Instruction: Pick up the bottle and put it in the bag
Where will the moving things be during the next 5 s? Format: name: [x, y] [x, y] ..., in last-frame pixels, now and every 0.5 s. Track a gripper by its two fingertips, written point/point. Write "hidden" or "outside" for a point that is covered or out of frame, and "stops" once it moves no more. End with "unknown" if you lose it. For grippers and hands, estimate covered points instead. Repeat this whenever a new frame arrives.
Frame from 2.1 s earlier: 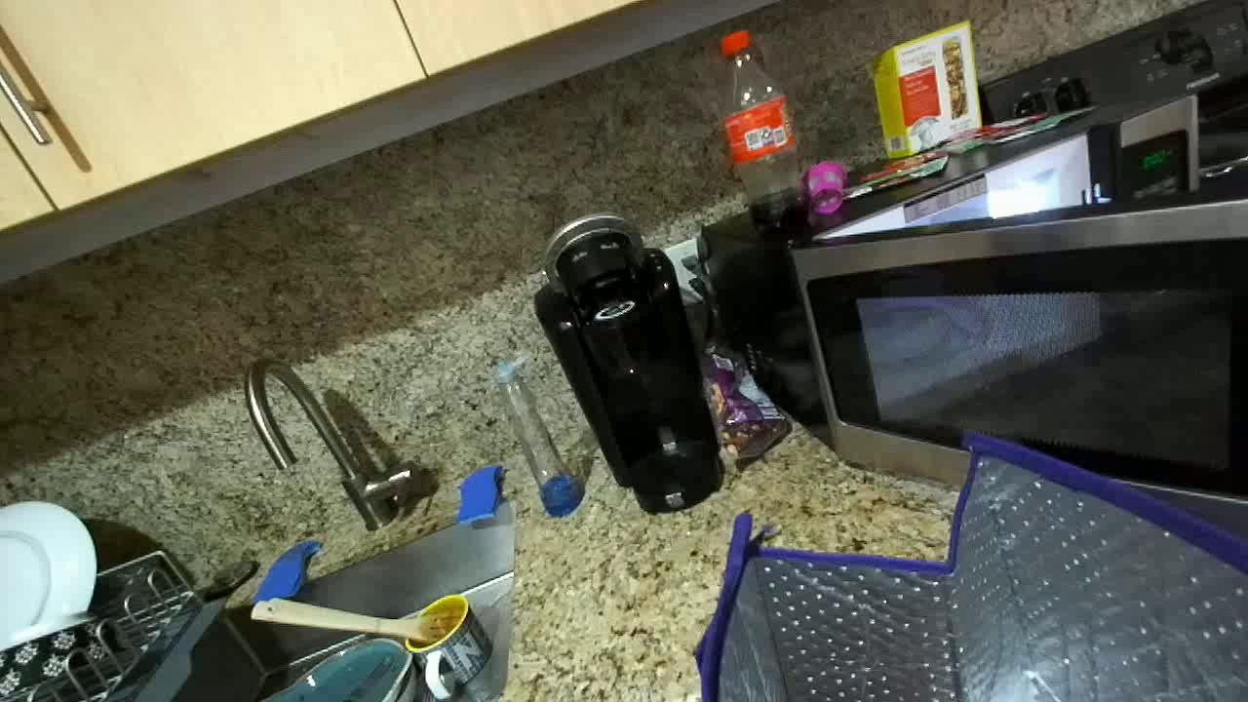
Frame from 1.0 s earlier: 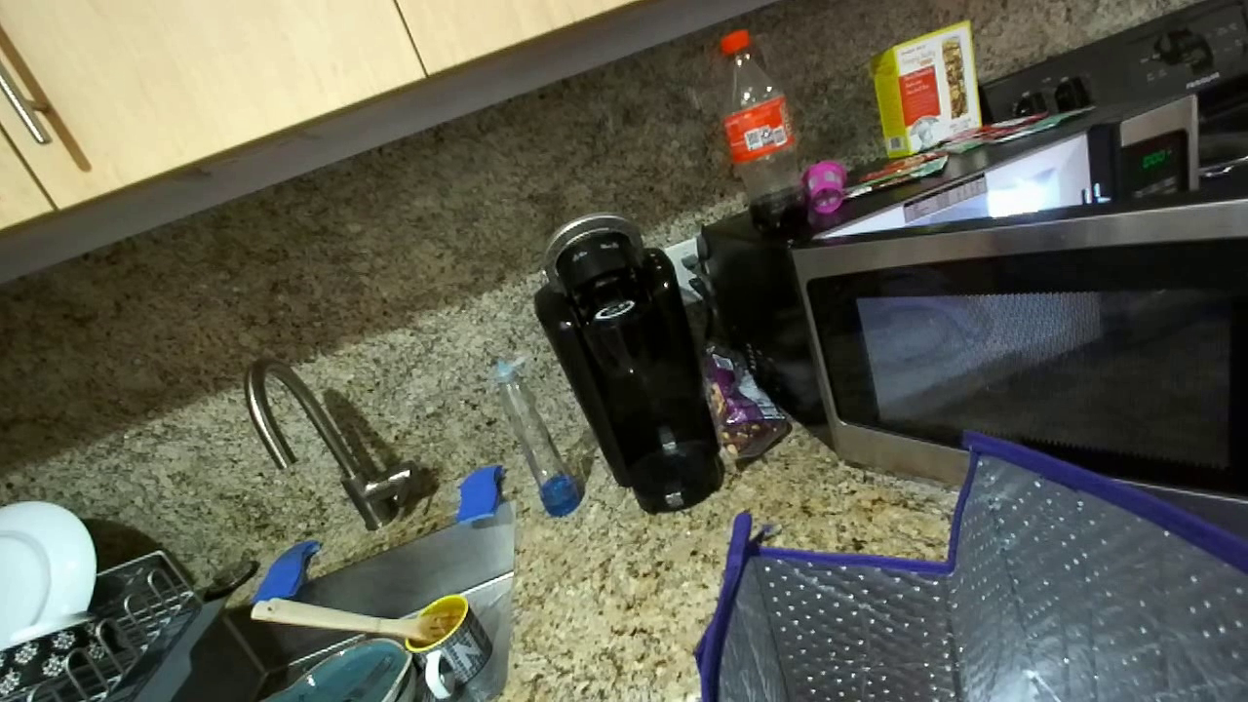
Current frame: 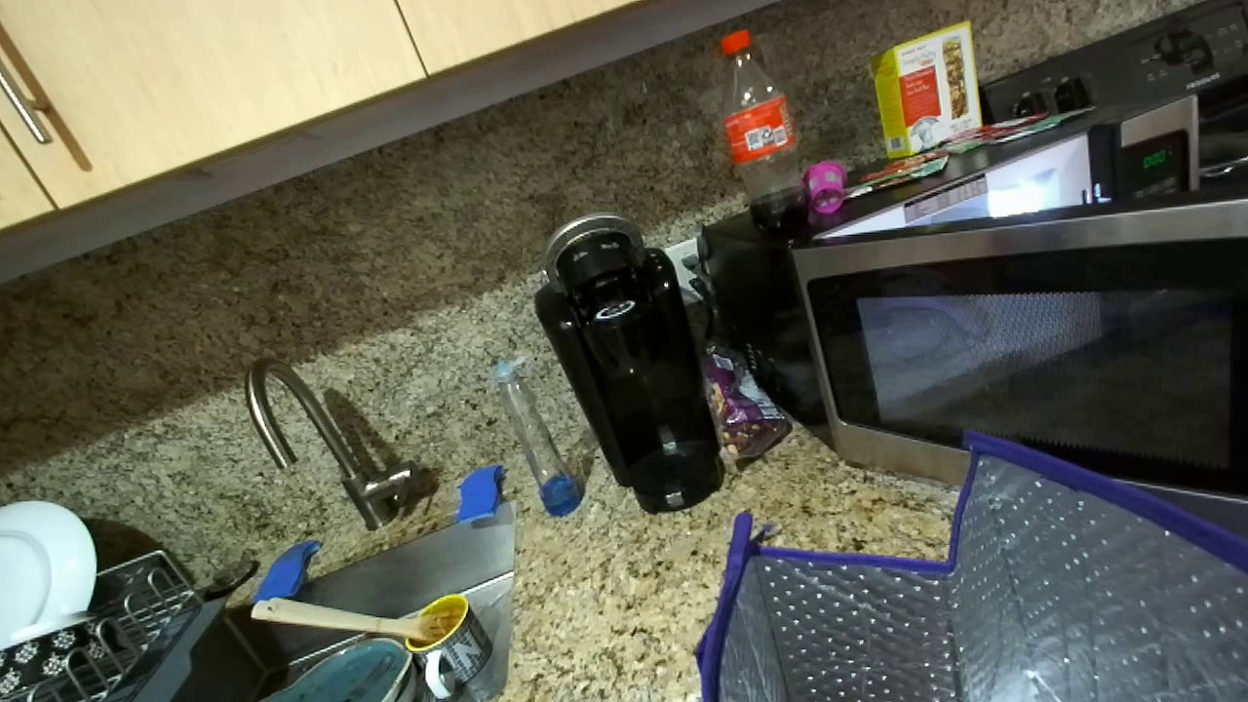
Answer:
black robot gripper: outside outside outside outside [664, 72]/[738, 22] [684, 69]/[759, 8] [687, 73]/[769, 13] [687, 72]/[777, 17] [700, 64]/[790, 6] [709, 64]/[795, 4] [760, 62]/[832, 0]

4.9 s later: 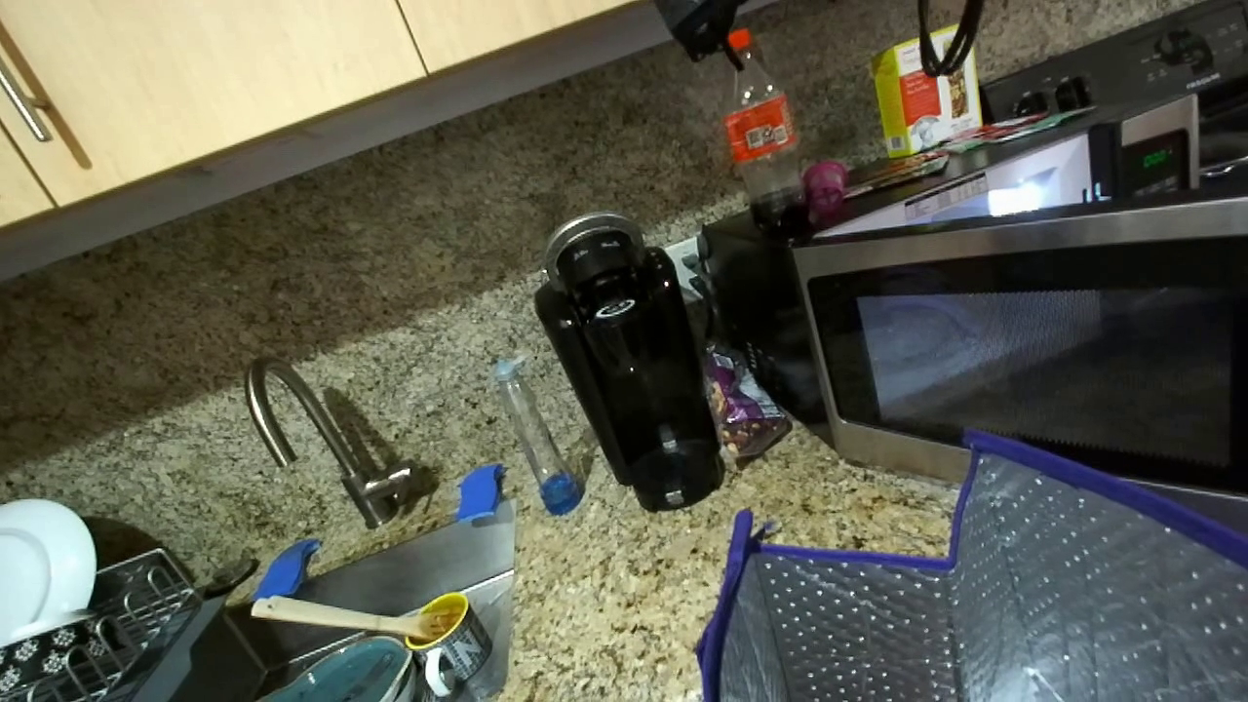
black robot gripper: [741, 68]/[815, 0] [835, 41]/[901, 0] [893, 28]/[961, 0] [846, 45]/[924, 21] [727, 80]/[823, 57] [709, 75]/[797, 51] [704, 60]/[782, 33] [697, 59]/[772, 33] [710, 55]/[768, 32] [725, 55]/[753, 43] [720, 54]/[749, 42]

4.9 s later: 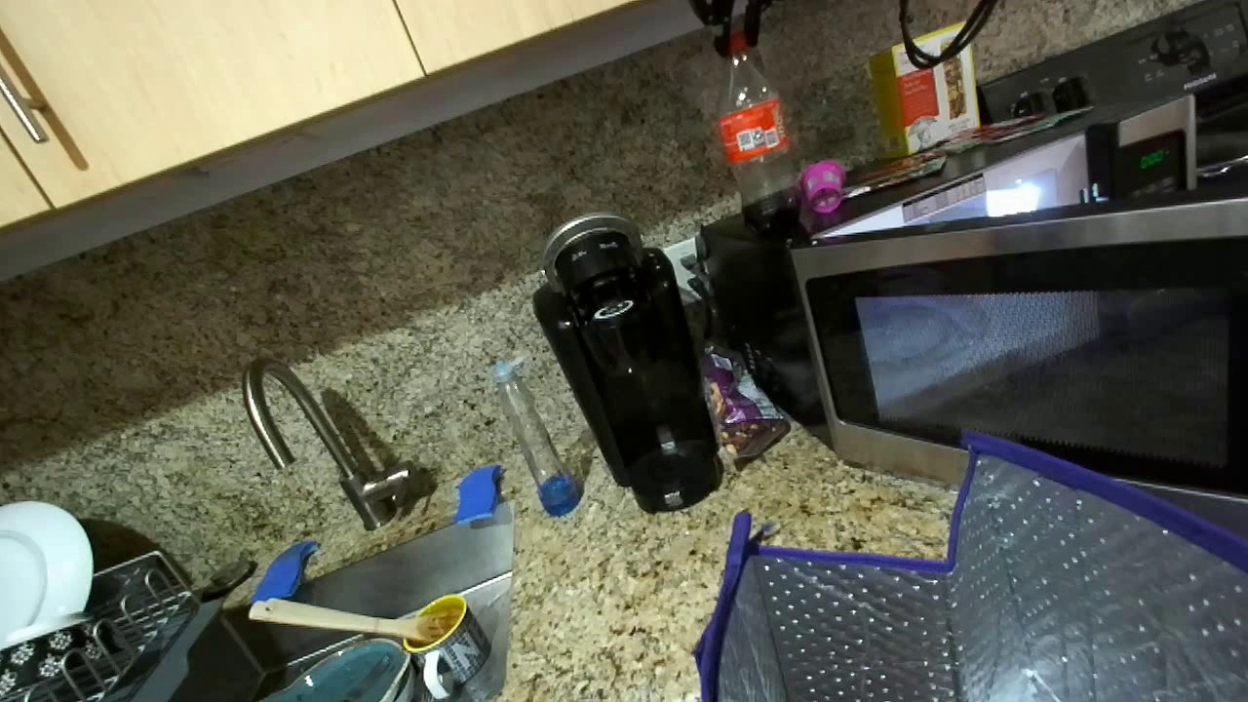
plastic cola bottle with red label: [755, 140] [720, 133] [679, 99] [707, 112] [811, 213] [883, 444] [983, 612] [1039, 680] [1036, 694] stops
black robot gripper: [723, 55]/[753, 43] [694, 47]/[723, 37] [649, 0]/[681, 0] outside [743, 47]/[792, 33] [831, 269]/[885, 257] [941, 466]/[1000, 451] [991, 581]/[1078, 554] [956, 593]/[1094, 549] [888, 339]/[1055, 323] [858, 0]/[1004, 45]

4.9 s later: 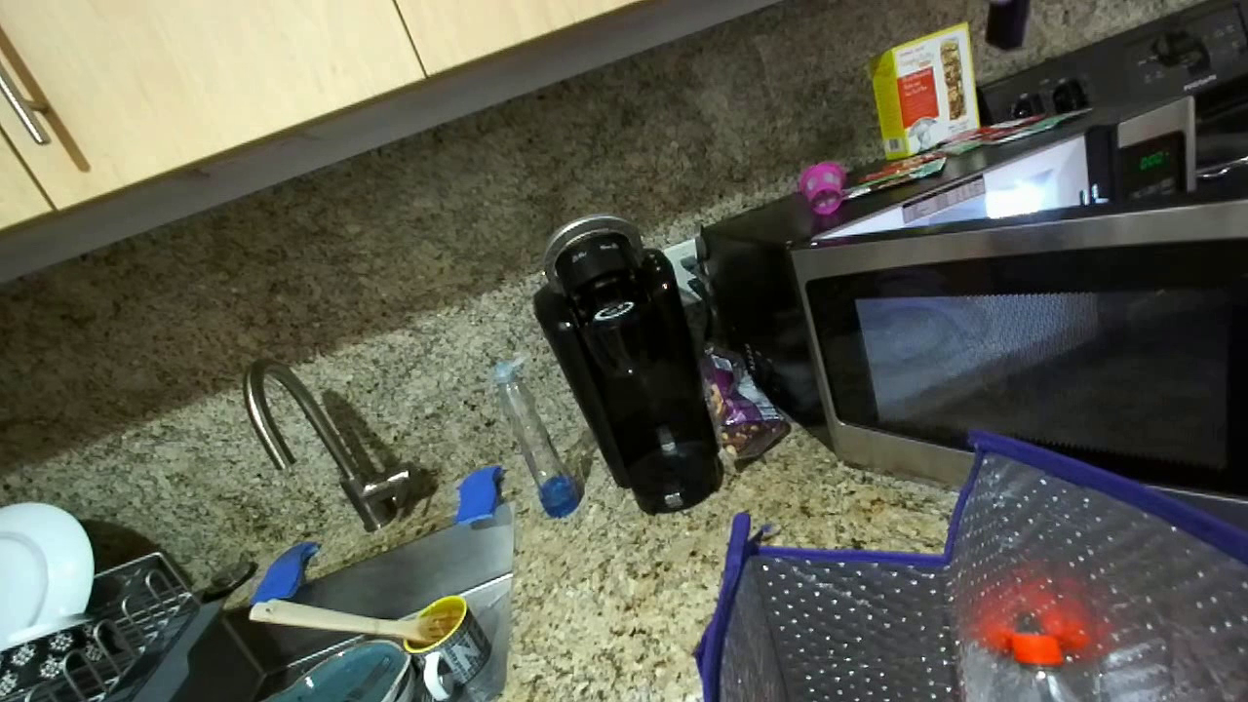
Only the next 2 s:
black robot gripper: [858, 0]/[1004, 45] outside [1065, 0]/[1123, 9] [1073, 3]/[1137, 39] [1078, 19]/[1145, 79]

